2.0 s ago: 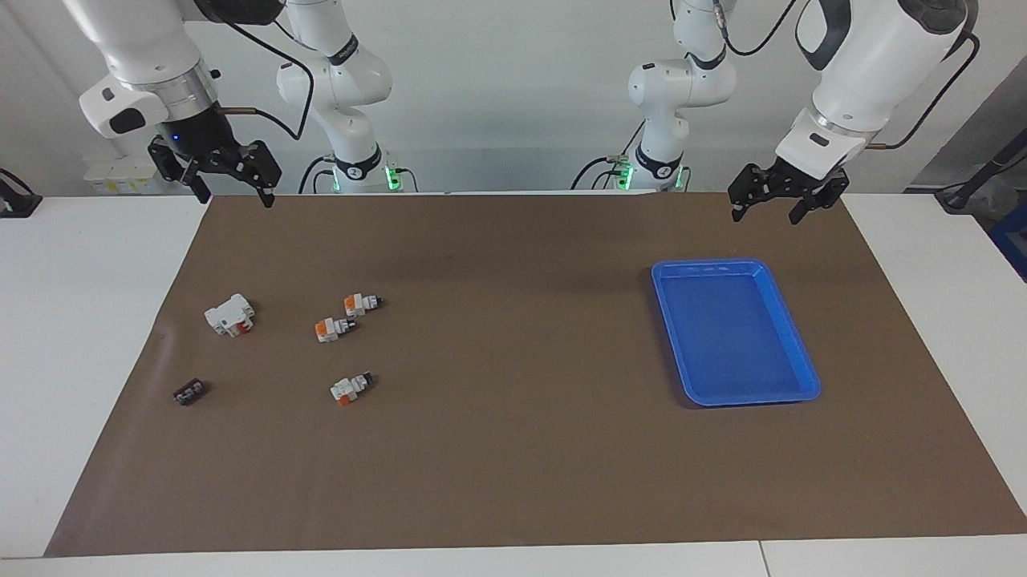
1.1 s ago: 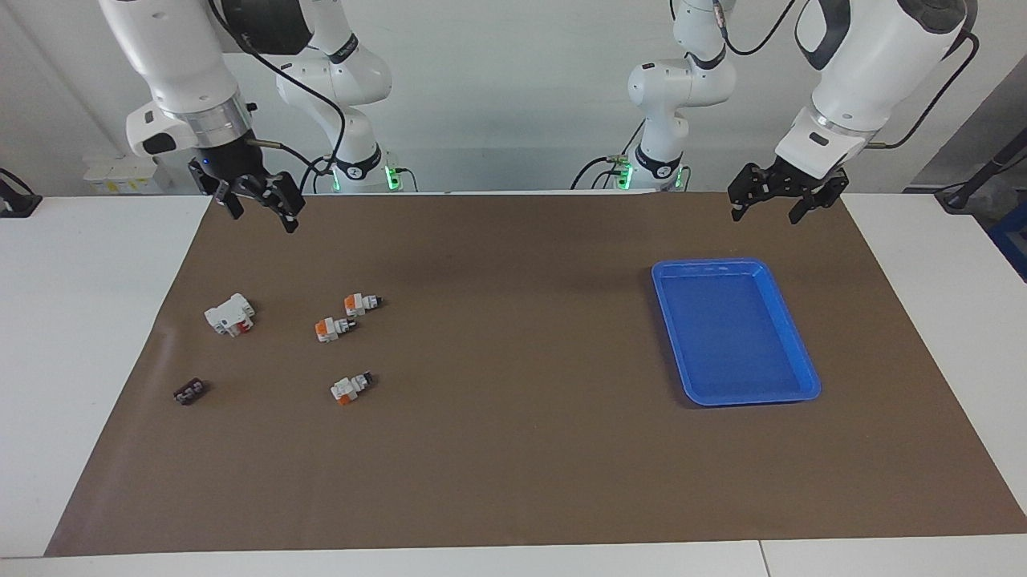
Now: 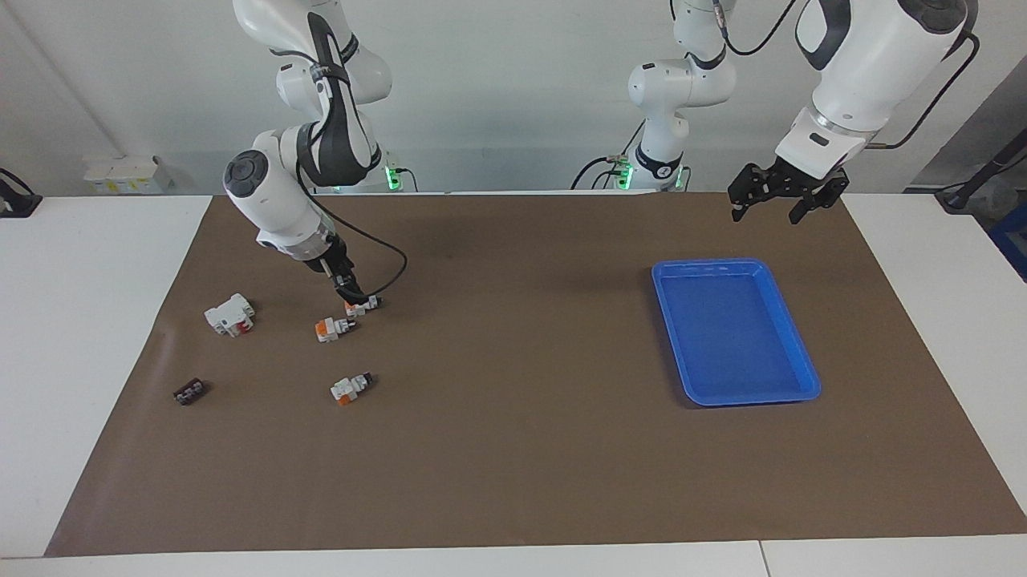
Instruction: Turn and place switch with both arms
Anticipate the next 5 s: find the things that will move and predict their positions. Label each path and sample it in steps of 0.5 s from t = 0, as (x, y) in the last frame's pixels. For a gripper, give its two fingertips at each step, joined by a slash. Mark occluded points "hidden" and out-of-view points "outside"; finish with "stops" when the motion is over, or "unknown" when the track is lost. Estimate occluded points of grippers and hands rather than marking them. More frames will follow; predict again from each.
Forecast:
small white and orange switch with black knob: (361, 303) (361, 303) (363, 299) (367, 292) (393, 263) (445, 216) (506, 194) (557, 185) (568, 183) stops
robot's left gripper: (739, 217)/(793, 218) (739, 217)/(793, 218) (739, 217)/(793, 218) (739, 217)/(793, 218) (739, 217)/(793, 218) (739, 217)/(793, 218) (737, 216)/(791, 218) (677, 202)/(721, 216) (649, 206)/(690, 218) (622, 214)/(664, 223) (613, 203)/(637, 216)
robot's right gripper: (351, 271)/(365, 303) (355, 278)/(362, 311) (355, 280)/(364, 310) (366, 293)/(369, 307) (373, 270)/(377, 285) (441, 216)/(444, 234) (511, 195)/(509, 216) (574, 179)/(575, 198) stops

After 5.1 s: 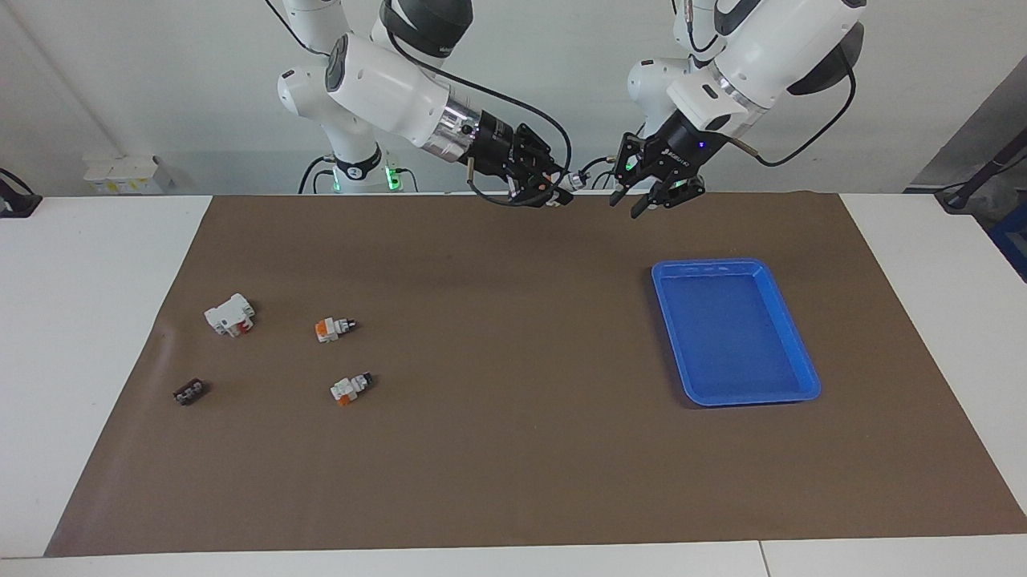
robot's left gripper: (612, 202)/(633, 213) (606, 178)/(622, 194) (610, 161)/(622, 180) (597, 172)/(609, 191) (588, 167)/(598, 186) (579, 166)/(588, 182) (583, 174)/(586, 181) (583, 174)/(586, 180) (583, 172)/(586, 177) (580, 168)/(583, 171) (574, 167)/(576, 167)

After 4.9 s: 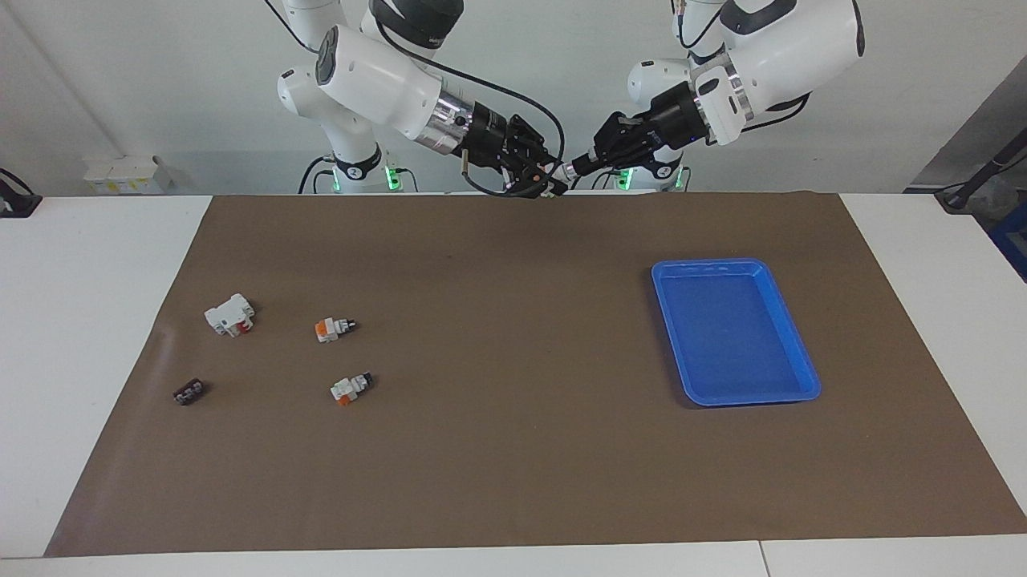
small white and orange switch with black knob: (563, 173) (558, 173) (554, 176) (548, 171) (545, 171) (548, 176) (576, 206) (622, 231) (710, 267) (734, 285) (741, 285)
robot's left gripper: (575, 168)/(578, 168) (572, 169)/(574, 168) (568, 173)/(569, 171) (552, 163)/(553, 161) (547, 161)/(548, 159) (554, 171)/(555, 168) (583, 195)/(584, 193) (658, 227)/(661, 225) (720, 259)/(723, 258) (749, 272)/(753, 271) (748, 272)/(771, 265)
robot's right gripper: (563, 171)/(565, 190) (560, 172)/(561, 191) (556, 175)/(557, 195) (560, 173)/(562, 201) (558, 164)/(563, 205) (551, 163)/(559, 203) (538, 159)/(548, 199) (463, 152)/(488, 175) (331, 236)/(376, 246) (320, 336)/(364, 351) (300, 345)/(340, 364)

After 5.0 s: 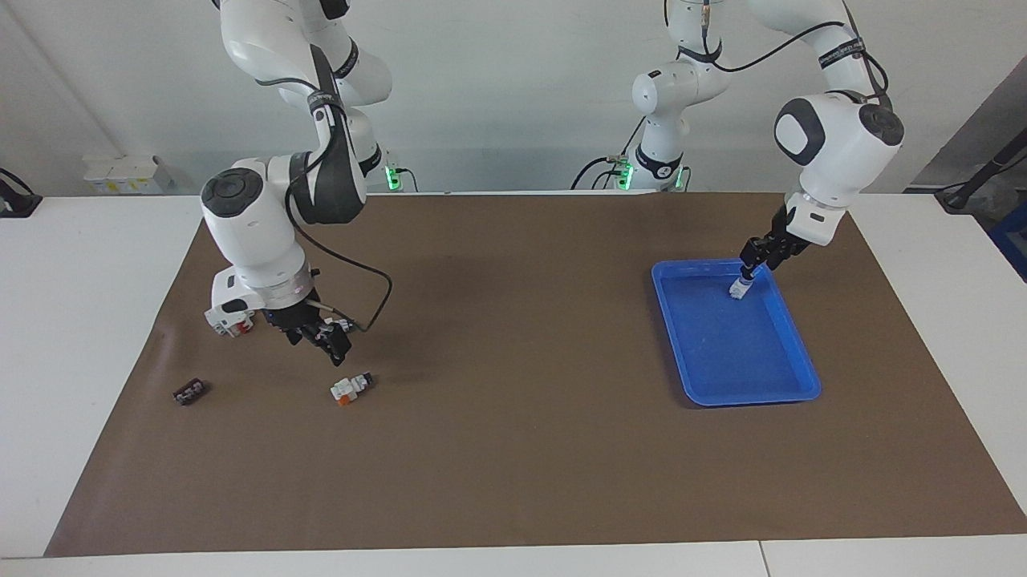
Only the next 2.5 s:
robot's left gripper: (748, 272)/(772, 265) (746, 262)/(794, 265) (746, 232)/(801, 241) (754, 226)/(810, 237) (768, 223)/(830, 227) (777, 200)/(837, 202)
robot's right gripper: (300, 344)/(340, 364) (265, 317)/(314, 330) (224, 232)/(280, 243) (222, 199)/(279, 210) (225, 198)/(283, 207) (230, 198)/(288, 203)

